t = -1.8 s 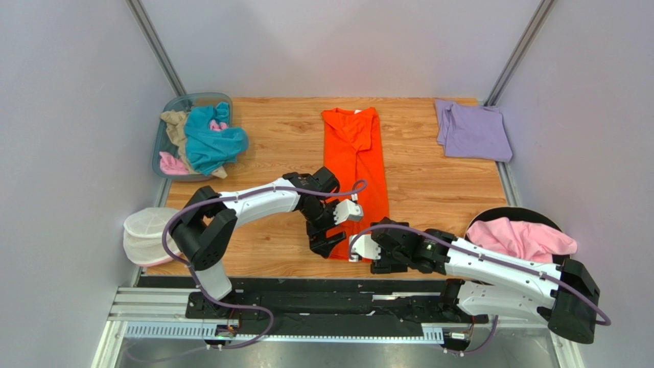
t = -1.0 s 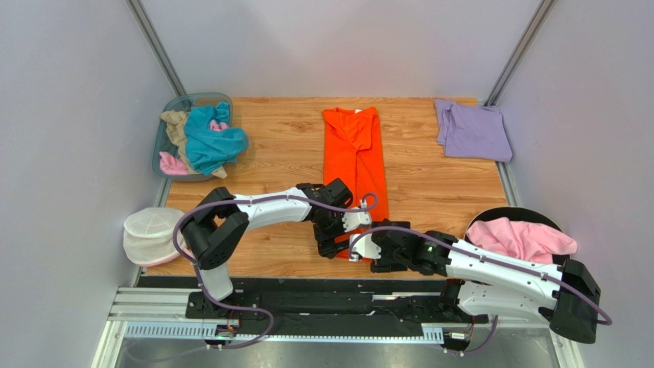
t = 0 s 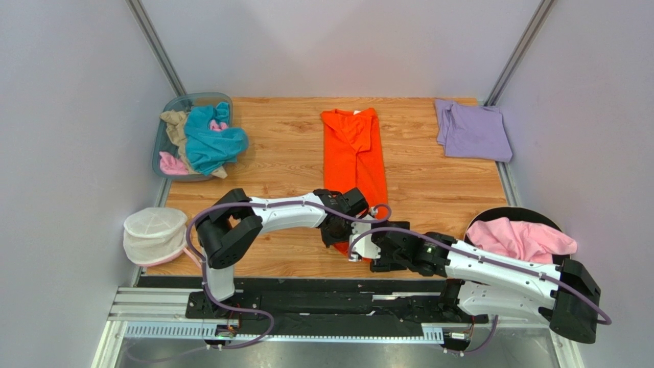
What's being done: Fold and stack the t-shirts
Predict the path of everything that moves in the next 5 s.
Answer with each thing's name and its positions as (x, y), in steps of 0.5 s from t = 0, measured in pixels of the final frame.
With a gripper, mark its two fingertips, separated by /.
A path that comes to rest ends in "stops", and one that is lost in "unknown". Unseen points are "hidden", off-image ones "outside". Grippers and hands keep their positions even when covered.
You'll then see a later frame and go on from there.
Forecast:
orange t-shirt: (355, 183) (350, 198) (353, 186) (355, 182) (354, 182) (353, 182) (353, 181) (349, 183) (347, 184) (347, 176) (347, 171)
robot's left gripper: (332, 245)/(332, 245) (324, 260)/(324, 260) (335, 240)/(335, 240) (340, 234)/(340, 234) (333, 240)/(333, 240) (331, 240)/(331, 240) (331, 238)/(331, 238) (325, 245)/(325, 245) (324, 247)/(324, 247) (325, 223)/(325, 223) (322, 199)/(322, 199)
robot's right gripper: (392, 255)/(392, 229) (385, 266)/(383, 239) (381, 278)/(376, 251) (379, 276)/(375, 250) (383, 271)/(379, 247) (382, 266)/(379, 247) (376, 259)/(375, 259) (373, 255)/(373, 255) (380, 243)/(380, 243) (378, 217)/(378, 217) (375, 190)/(375, 189)

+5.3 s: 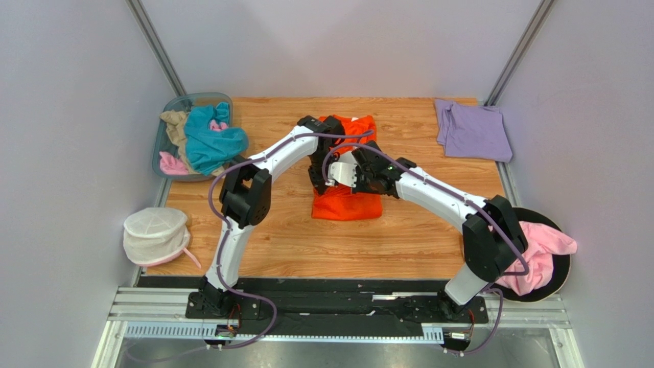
orange t-shirt: (347, 169) (346, 165) (345, 162) (346, 158) (347, 153) (348, 149) stops
robot's left gripper: (321, 194)/(321, 194) (321, 191)/(321, 191) (321, 182)/(321, 182) (323, 174)/(323, 174) (324, 168)/(324, 168) (324, 154)/(325, 157) (324, 133)/(332, 148) (318, 124)/(330, 143) (303, 131)/(315, 150) (310, 136)/(322, 154) (310, 142)/(323, 158)
robot's right gripper: (373, 182)/(373, 182) (369, 179)/(369, 179) (370, 174)/(370, 174) (370, 169)/(370, 169) (371, 169)/(371, 167) (371, 166)/(375, 153) (376, 170)/(382, 153) (382, 171)/(389, 152) (383, 169)/(398, 145) (371, 176)/(388, 153) (359, 186)/(373, 163)

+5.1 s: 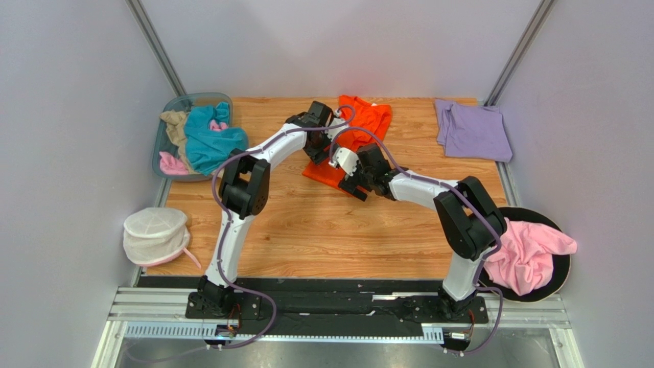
orange t-shirt: (348, 147) (343, 153) (330, 175) (324, 200) (318, 215) (318, 215) (320, 216) stops
robot's left gripper: (308, 145)/(320, 162) (303, 156)/(314, 174) (291, 183)/(302, 202) (291, 209)/(300, 232) (285, 224)/(294, 249) (281, 188)/(295, 214) (274, 163)/(292, 186) (277, 164)/(294, 187) (278, 165)/(295, 188) (277, 170)/(293, 192) (276, 170)/(292, 193)
robot's right gripper: (357, 189)/(370, 165) (352, 199)/(363, 174) (350, 225)/(357, 198) (348, 259)/(348, 229) (352, 271)/(349, 240) (346, 271)/(344, 239) (334, 285)/(329, 253) (334, 281)/(328, 251) (335, 278)/(330, 250) (334, 277)/(331, 265) (331, 269)/(331, 268)

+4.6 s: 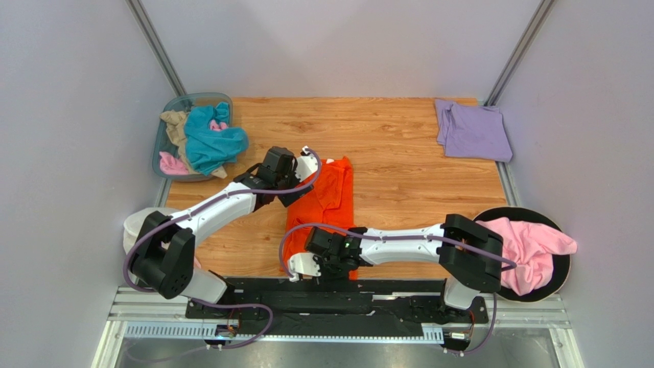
orange t-shirt: (320, 218) (321, 222) (324, 232) (323, 228) (322, 210) (323, 199) (320, 184) (318, 180) (320, 182) stops
robot's left gripper: (276, 170)/(293, 192) (275, 170)/(292, 193) (266, 164)/(283, 186) (260, 158)/(278, 179) (257, 157)/(276, 177) (253, 159)/(272, 177) (245, 156)/(266, 174) (256, 133)/(276, 149) (275, 141)/(292, 157) (287, 148)/(302, 165) (296, 153)/(308, 173)
robot's right gripper: (334, 277)/(332, 266) (331, 269)/(331, 269) (336, 290)/(336, 290) (333, 268)/(333, 267) (334, 230)/(334, 230) (331, 204)/(331, 204) (328, 176)/(328, 175) (328, 172)/(328, 172) (332, 178)/(332, 178) (332, 178)/(332, 178) (334, 171)/(334, 171)

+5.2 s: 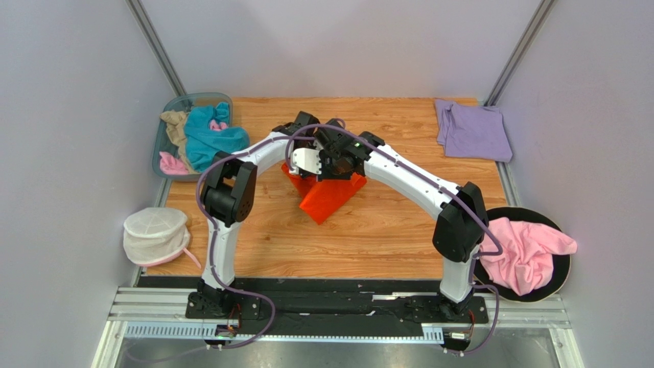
robot's left gripper: (296, 156)/(308, 176) (300, 162)/(311, 183) (306, 170)/(318, 191) (284, 133)/(301, 154) (259, 126)/(278, 144) (261, 129)/(279, 147) (260, 133)/(278, 150) (258, 132)/(276, 149) (251, 130)/(271, 146) (252, 127)/(274, 142) (289, 158)/(306, 175)
robot's right gripper: (337, 172)/(337, 172) (343, 173)/(343, 173) (348, 177)/(348, 176) (350, 165)/(350, 165) (337, 164)/(337, 163) (323, 162)/(323, 162) (321, 171)/(321, 150) (325, 164)/(327, 138) (322, 155)/(326, 129) (318, 148)/(328, 121) (365, 149)/(386, 131)

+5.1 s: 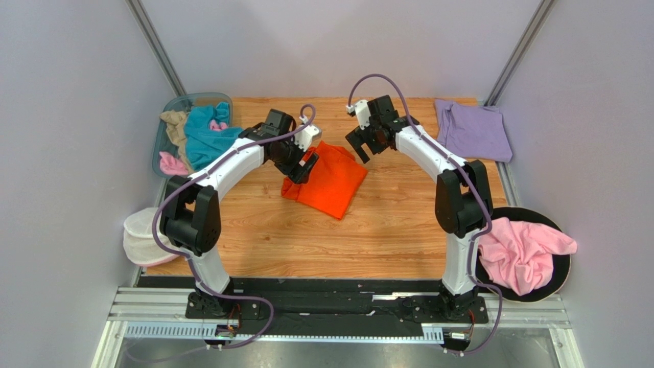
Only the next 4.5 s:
orange t-shirt: (325, 181) (325, 181) (326, 183) (326, 183) (325, 183) (323, 185) (334, 183) (368, 163) (408, 139) (436, 135)
robot's left gripper: (291, 167)/(307, 181) (300, 174)/(315, 191) (298, 183)/(312, 201) (301, 185)/(313, 204) (301, 185)/(313, 204) (300, 184)/(311, 203) (297, 183)/(309, 202) (296, 152)/(310, 172) (296, 147)/(310, 168) (294, 152)/(307, 173)
robot's right gripper: (363, 157)/(384, 140) (349, 159)/(367, 145) (343, 165)/(359, 154) (338, 168)/(353, 158) (333, 172)/(346, 161) (330, 179)/(334, 174) (341, 178)/(341, 178) (379, 157)/(379, 157) (425, 127)/(426, 127) (460, 123)/(460, 122)

